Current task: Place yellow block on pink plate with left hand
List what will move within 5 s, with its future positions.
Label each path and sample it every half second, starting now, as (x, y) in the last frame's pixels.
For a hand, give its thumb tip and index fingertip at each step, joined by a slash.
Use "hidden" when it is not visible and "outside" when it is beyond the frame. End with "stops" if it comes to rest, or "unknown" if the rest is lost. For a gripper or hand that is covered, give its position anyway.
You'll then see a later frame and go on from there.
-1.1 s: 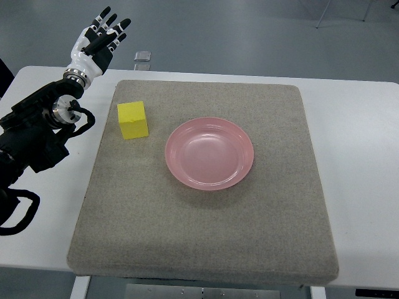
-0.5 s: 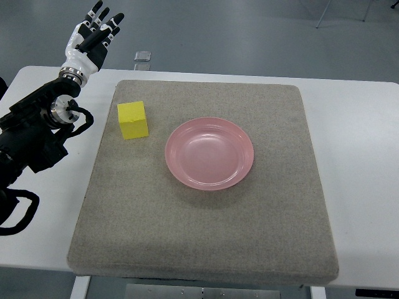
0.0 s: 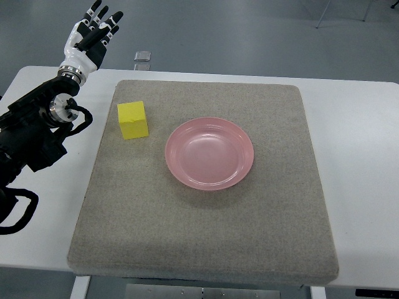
five-fingered robot hand: (122, 13)/(100, 0) (121, 10)/(97, 0) (123, 11)/(100, 0) (131, 27)/(114, 6) (140, 45)/(131, 13) (138, 72)/(140, 38) (133, 101)/(147, 66) (128, 130)/(155, 95) (128, 133)/(149, 111) (128, 127)/(141, 113) (135, 118)/(147, 106)

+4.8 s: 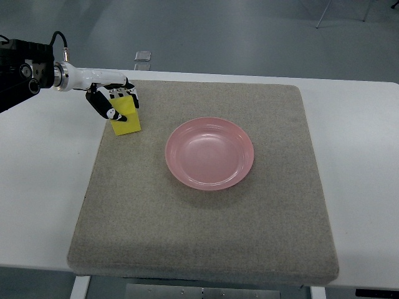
yellow block: (124, 115) (151, 115) (184, 128) (196, 136) (204, 142) (207, 143) stops
five-fingered robot hand: (126, 120)/(138, 107) (152, 120)/(165, 108) (183, 134)/(199, 122) (195, 143)/(211, 131) (200, 148)/(218, 133) (192, 148)/(219, 124) (185, 148)/(219, 114) (154, 116)/(177, 77) (136, 86)/(141, 45) (127, 64)/(111, 25) (122, 53)/(98, 33)

